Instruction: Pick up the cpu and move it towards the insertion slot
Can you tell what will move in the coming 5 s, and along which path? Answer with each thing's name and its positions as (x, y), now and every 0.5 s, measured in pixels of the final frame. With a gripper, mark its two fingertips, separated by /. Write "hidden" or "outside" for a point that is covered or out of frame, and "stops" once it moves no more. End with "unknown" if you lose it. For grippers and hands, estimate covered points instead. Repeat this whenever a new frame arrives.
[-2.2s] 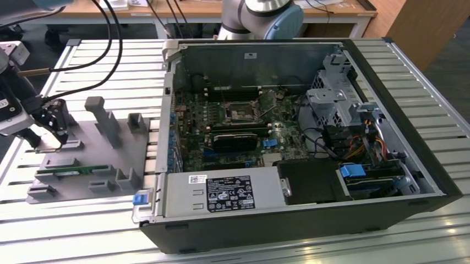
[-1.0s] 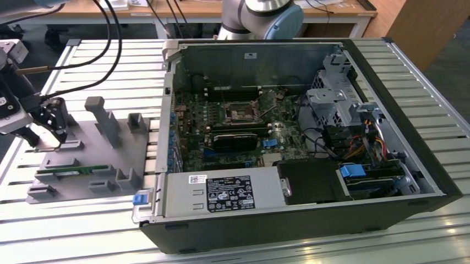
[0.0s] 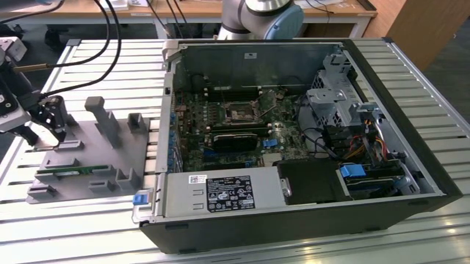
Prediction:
silver square CPU: (46, 140) (46, 139) (45, 139) (44, 137) (42, 135) (40, 133) (38, 131) (37, 130) stops
gripper: (60, 139)/(36, 141) (60, 138)/(36, 141) (59, 137)/(35, 140) (58, 136)/(33, 138) (56, 134)/(31, 136) (54, 132)/(29, 135) (52, 129)/(27, 132) (52, 129)/(26, 131) stops

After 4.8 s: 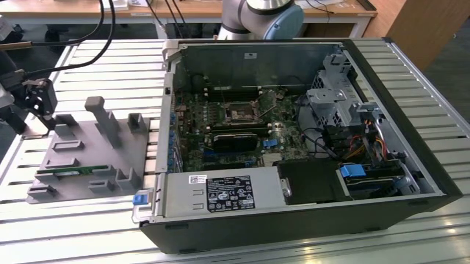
silver square CPU: (34, 128) (34, 127) (33, 126) (33, 126) (32, 125) (31, 124) (30, 123) (29, 122) (28, 121) (27, 119) (25, 118)
gripper: (50, 127)/(24, 129) (49, 126)/(24, 129) (49, 125)/(23, 128) (48, 124)/(22, 127) (47, 124)/(21, 127) (46, 123)/(20, 125) (45, 121)/(19, 124) (44, 120)/(17, 123) (43, 119)/(16, 121) stops

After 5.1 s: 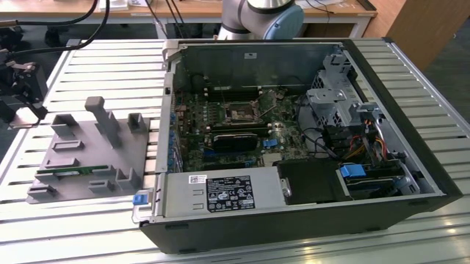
silver square CPU: (24, 117) (22, 116) (20, 114) (18, 113) (16, 111) (14, 109) (12, 106) (9, 104) (7, 101) (4, 98) (2, 94)
gripper: (40, 116)/(13, 119) (39, 114)/(11, 117) (37, 112)/(10, 115) (36, 111)/(8, 113) (34, 109)/(6, 112) (33, 107)/(4, 110) (31, 105)/(2, 107) (28, 102)/outside (26, 99)/outside (23, 96)/outside (20, 93)/outside

